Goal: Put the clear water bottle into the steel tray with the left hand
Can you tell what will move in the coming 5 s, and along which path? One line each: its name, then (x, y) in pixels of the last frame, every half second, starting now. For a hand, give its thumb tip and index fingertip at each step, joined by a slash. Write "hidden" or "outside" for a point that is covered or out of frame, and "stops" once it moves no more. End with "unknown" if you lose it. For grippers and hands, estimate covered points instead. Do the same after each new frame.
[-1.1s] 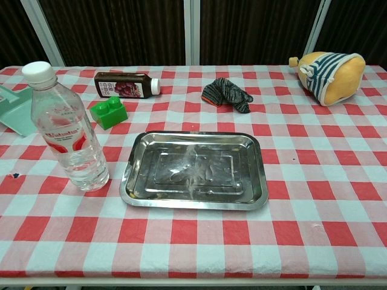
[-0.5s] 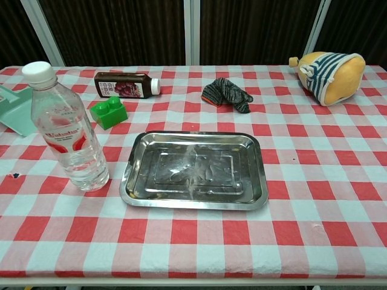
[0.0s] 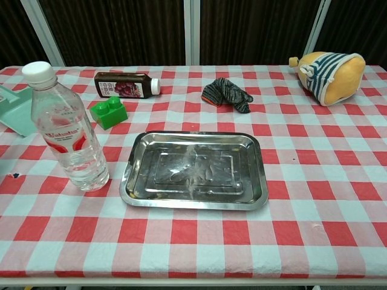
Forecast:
clear water bottle: (67, 129) (67, 129) (67, 129) (68, 128) (56, 130) (60, 67) (66, 55) (78, 56) (97, 54) (110, 32) (83, 26)
left robot hand: outside (28, 135)/(19, 73) (49, 147)/(40, 86) (84, 126)/(74, 73) (74, 126)/(69, 95) (77, 53)/(65, 26) (84, 39)/(72, 14) (96, 38)/(86, 14) (117, 35)/(108, 12) (131, 10)/(122, 0) (103, 7)/(93, 0)

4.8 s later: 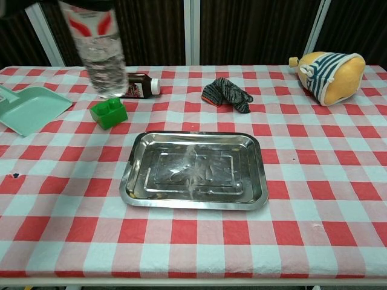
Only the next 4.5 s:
clear water bottle: (93, 25) (69, 28) (122, 54) (164, 89) (170, 116) (171, 124) (174, 123) (178, 122) stops
left robot hand: (112, 5)/(103, 0) (89, 10)/(79, 0) (143, 33)/(133, 11) (188, 81)/(179, 55) (195, 113)/(188, 84) (195, 126)/(195, 89) (197, 101)/(196, 40) (178, 2)/(172, 0) outside outside

